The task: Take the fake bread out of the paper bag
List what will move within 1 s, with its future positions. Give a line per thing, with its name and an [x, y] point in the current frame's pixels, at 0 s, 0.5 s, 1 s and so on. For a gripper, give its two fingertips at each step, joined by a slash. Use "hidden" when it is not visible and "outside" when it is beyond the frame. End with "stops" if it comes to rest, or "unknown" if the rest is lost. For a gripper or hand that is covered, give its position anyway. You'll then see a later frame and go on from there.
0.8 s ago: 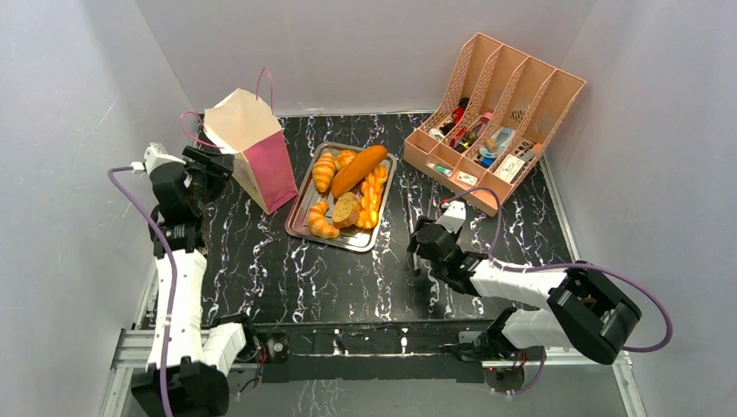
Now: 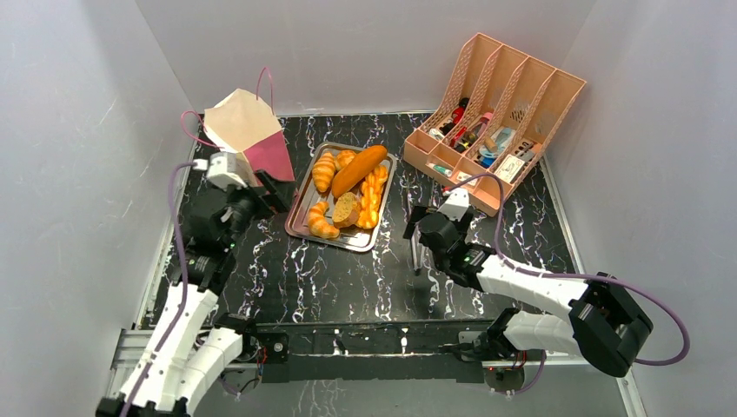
robot's left gripper: [266, 188]/[295, 182] [307, 185]/[339, 191] [303, 194]/[335, 202]

